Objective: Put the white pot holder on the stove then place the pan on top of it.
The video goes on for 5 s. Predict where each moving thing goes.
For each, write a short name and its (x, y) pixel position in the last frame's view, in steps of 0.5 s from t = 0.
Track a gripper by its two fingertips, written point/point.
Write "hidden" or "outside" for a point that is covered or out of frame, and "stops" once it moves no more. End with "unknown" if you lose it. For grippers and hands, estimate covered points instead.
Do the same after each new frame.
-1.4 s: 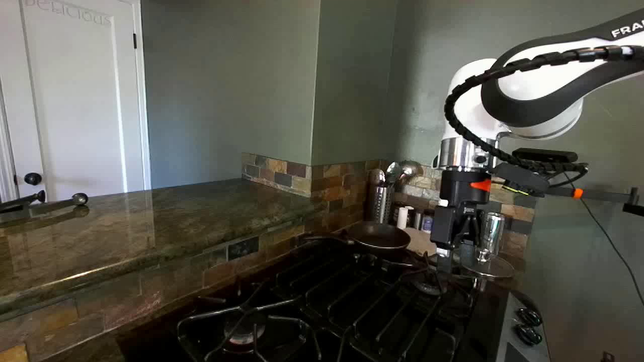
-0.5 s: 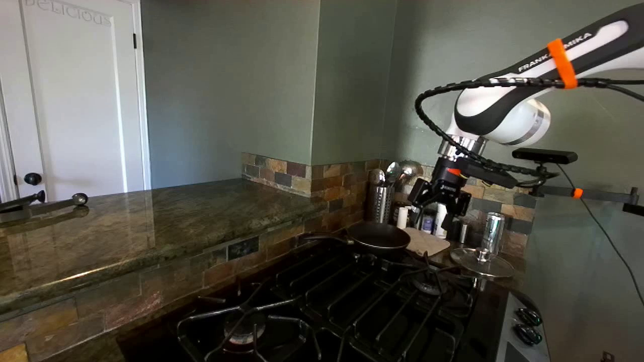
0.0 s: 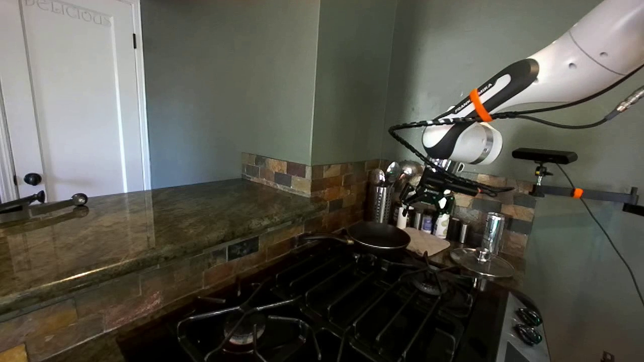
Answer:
white quilted pot holder: (423, 241) (423, 241) (423, 241) (423, 241) (423, 241) (423, 241) (422, 241) (421, 239) (419, 234) (416, 222) (415, 211)
gripper: (432, 223)/(406, 217) (431, 223)/(404, 216) (431, 223)/(406, 217) (439, 227)/(415, 224) (440, 240)/(418, 237) (430, 241)/(409, 238) (422, 244)/(404, 242) (414, 243)/(408, 242) (412, 238)/(410, 238) (410, 225)/(410, 225) (410, 212)/(410, 212)

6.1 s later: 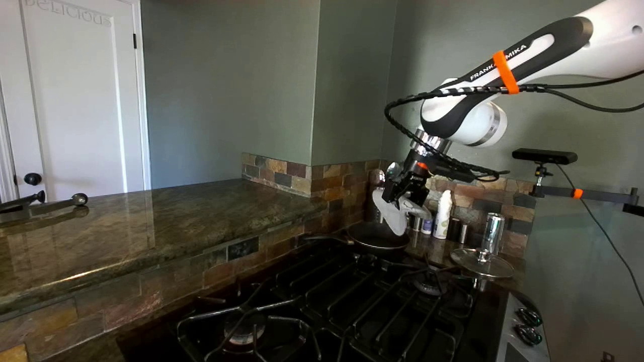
white quilted pot holder: (397, 211) (390, 228) (382, 242) (375, 245) (363, 259) (347, 277) (323, 302) stops
gripper: (396, 215)/(396, 215) (387, 232)/(387, 232) (381, 248)/(381, 248) (373, 252)/(373, 252) (370, 255)/(365, 256) (375, 252)/(357, 256) (378, 251)/(356, 253) (384, 262)/(364, 268) (387, 274)/(371, 281) (381, 280)/(364, 284) (379, 287)/(362, 290)

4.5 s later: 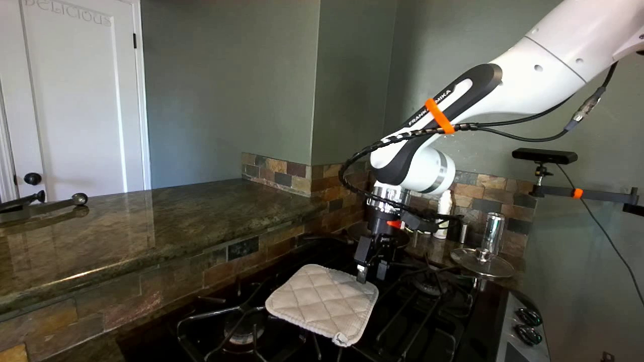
white quilted pot holder: (323, 302) (323, 302) (320, 302) (319, 300) (328, 292) (340, 287) (345, 285) stops
gripper: (381, 280)/(363, 284) (379, 287)/(362, 290) (374, 294)/(366, 296) (370, 287)/(369, 287) (378, 280)/(376, 281) (391, 273)/(389, 273) (396, 272)/(394, 273) (403, 268)/(393, 270) (416, 236)/(391, 234) (421, 233)/(395, 228) (419, 241)/(393, 238)

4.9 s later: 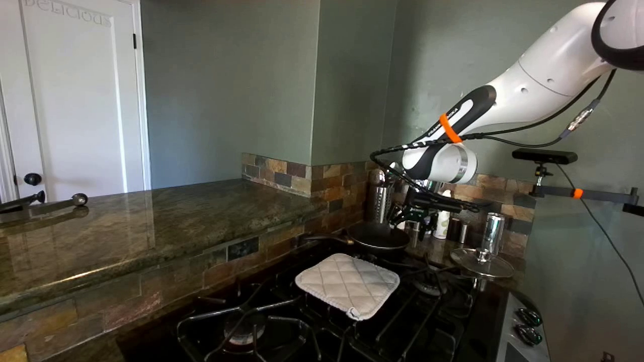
black frying pan: (373, 237) (373, 237) (374, 237) (374, 237) (372, 236) (367, 233) (365, 233) (358, 234) (356, 237) (353, 240) (352, 241)
gripper: (419, 241)/(394, 237) (416, 246)/(391, 243) (415, 249)/(396, 246) (410, 247)/(399, 245) (403, 246)/(398, 244) (400, 242)/(396, 241) (399, 239)/(396, 238) (392, 239)/(389, 238) (391, 243)/(388, 242) (390, 249)/(387, 248) (387, 247)/(385, 246)

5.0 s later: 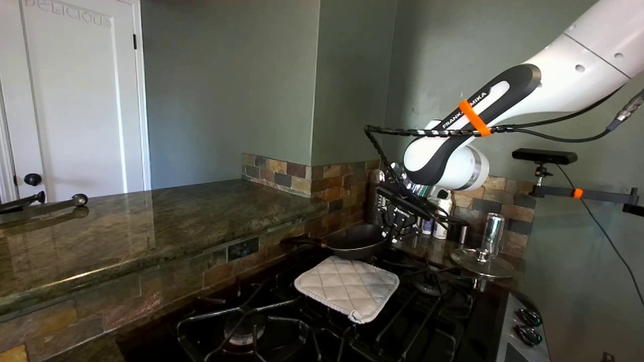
black frying pan: (352, 241) (350, 243) (351, 241) (350, 241) (349, 244) (346, 242) (343, 244) (341, 250) (341, 257) (342, 263) (348, 269)
gripper: (387, 247)/(385, 246) (385, 252)/(383, 250) (385, 250)/(383, 248) (384, 248)/(382, 246) (386, 254)/(383, 252) (382, 250)/(380, 248) (382, 254)/(379, 252) (379, 261)/(376, 259) (382, 268)/(379, 266) (385, 270)/(382, 268) (397, 272)/(375, 259)

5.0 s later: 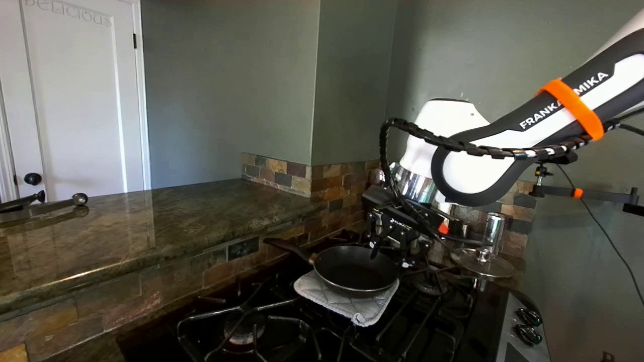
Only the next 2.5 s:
gripper: (397, 272)/(375, 259) (408, 263)/(372, 243) (419, 233)/(383, 223) (422, 214)/(393, 210) (415, 209)/(395, 212) (412, 210)/(395, 214)

